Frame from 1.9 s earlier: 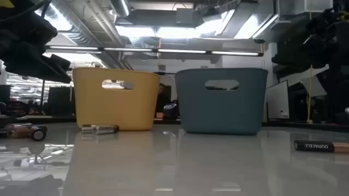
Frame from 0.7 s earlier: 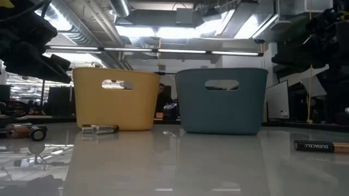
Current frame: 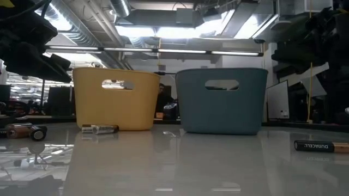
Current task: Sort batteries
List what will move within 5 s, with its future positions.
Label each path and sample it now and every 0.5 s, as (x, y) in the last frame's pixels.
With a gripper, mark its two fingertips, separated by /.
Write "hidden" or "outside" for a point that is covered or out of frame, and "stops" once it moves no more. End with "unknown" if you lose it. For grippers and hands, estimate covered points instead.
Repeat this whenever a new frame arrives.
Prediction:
robot's left gripper: (70, 80)/(61, 79) (86, 33)/(79, 26) (88, 21)/(81, 14) (87, 24)/(81, 17) stops
robot's right gripper: (277, 56)/(275, 60) (276, 36)/(274, 41) (268, 25)/(265, 30) (238, 17)/(234, 22) (261, 53)/(254, 61) (304, 83)/(295, 92) (328, 129)/(317, 132) (310, 141)/(303, 141) (312, 146)/(306, 146) (319, 167)/(312, 164) (317, 167)/(317, 167)

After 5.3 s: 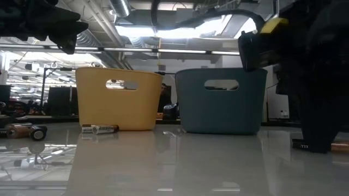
black and copper Duracell battery: (321, 145) (294, 89) (233, 41) (219, 57) hidden hidden hidden hidden hidden hidden hidden
robot's left gripper: (87, 26)/(80, 19) (87, 26)/(80, 19) (87, 26)/(80, 19) (87, 26)/(80, 19) (87, 26)/(80, 19) (87, 26)/(80, 19) (86, 33)/(79, 27) (86, 33)/(79, 27) (86, 33)/(79, 27) (86, 33)/(79, 27) (85, 38)/(78, 32)
robot's right gripper: (312, 156)/(311, 156) (280, 97)/(279, 97) (231, 47)/(231, 48) (219, 61)/(219, 61) (217, 66)/(217, 65) (215, 66)/(215, 65) (232, 49)/(230, 57) (293, 26)/(276, 37) outside/(348, 82) outside outside/(344, 122)

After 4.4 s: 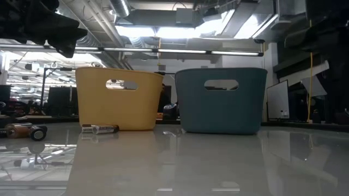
robot's left gripper: (86, 33)/(79, 27) (85, 38)/(78, 32) (85, 38)/(78, 32) (85, 38)/(78, 32) (85, 38)/(78, 32) (85, 38)/(78, 32) (85, 38)/(78, 32) (85, 38)/(78, 31) (85, 36)/(79, 29) (89, 7)/outside (98, 13)/(90, 2)
robot's right gripper: outside outside/(347, 120) outside outside outside outside (343, 147)/(335, 145) (186, 69)/(185, 69) (127, 48)/(128, 48) (132, 73)/(134, 73) (136, 65)/(139, 64)

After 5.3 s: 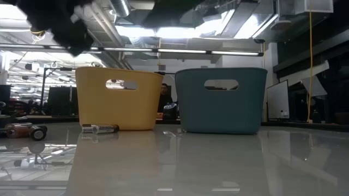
yellow plastic bin: (119, 99) (122, 99) (132, 100) (133, 100) (131, 100) (124, 101) (119, 101) stops
robot's left gripper: (89, 51)/(81, 43) (81, 101)/(76, 97) (93, 109)/(91, 109) (93, 122)/(91, 122) (92, 127)/(90, 128) (89, 128)/(87, 129) (86, 129)/(85, 130) (87, 129)/(86, 129) (97, 84)/(96, 82) (110, 33)/(110, 30) (103, 63)/(104, 63)
robot's right gripper: (144, 25)/(147, 27) outside outside outside outside outside outside outside outside outside (267, 31)/(262, 37)

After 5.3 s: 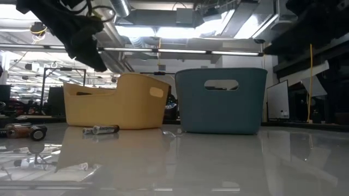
silver Energizer battery: (95, 130) (95, 130) (95, 130) (95, 130) (95, 130) (95, 130) (97, 130) (98, 105) (111, 66) (122, 56) hidden
silver Energizer battery: (106, 130) (106, 130) (106, 130) (106, 130) (106, 130) (107, 130) (115, 131) (123, 133) (131, 135) (140, 138) (147, 139)
robot's left gripper: (103, 71)/(105, 71) (108, 64)/(106, 56) (87, 111)/(84, 106) (93, 125)/(91, 121) (88, 133)/(85, 131) (92, 136)/(90, 137) (88, 136)/(87, 136) (92, 115)/(92, 115) (114, 55)/(113, 54) (123, 64)/(124, 62) (139, 28)/(135, 16)
robot's right gripper: (272, 49)/(266, 55) (277, 42)/(273, 48) (287, 43)/(282, 49) (287, 50)/(283, 54) (292, 52)/(287, 57) (294, 51)/(289, 56) stops

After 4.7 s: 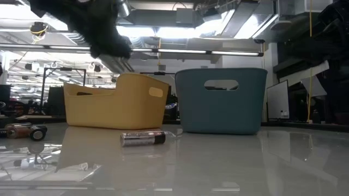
silver Energizer battery: (143, 139) (150, 140) (150, 140) (150, 140) (150, 140) (155, 139) (161, 138) (153, 78) (138, 43) hidden hidden
robot's left gripper: (130, 56)/(131, 51) (144, 31)/(138, 17) (167, 84)/(161, 73) (156, 117)/(153, 115) (140, 138)/(137, 138) (141, 144)/(140, 145) (145, 142)/(145, 143) (157, 92)/(157, 91) (131, 35)/(131, 33) (113, 61)/(113, 61) (103, 59)/(100, 54)

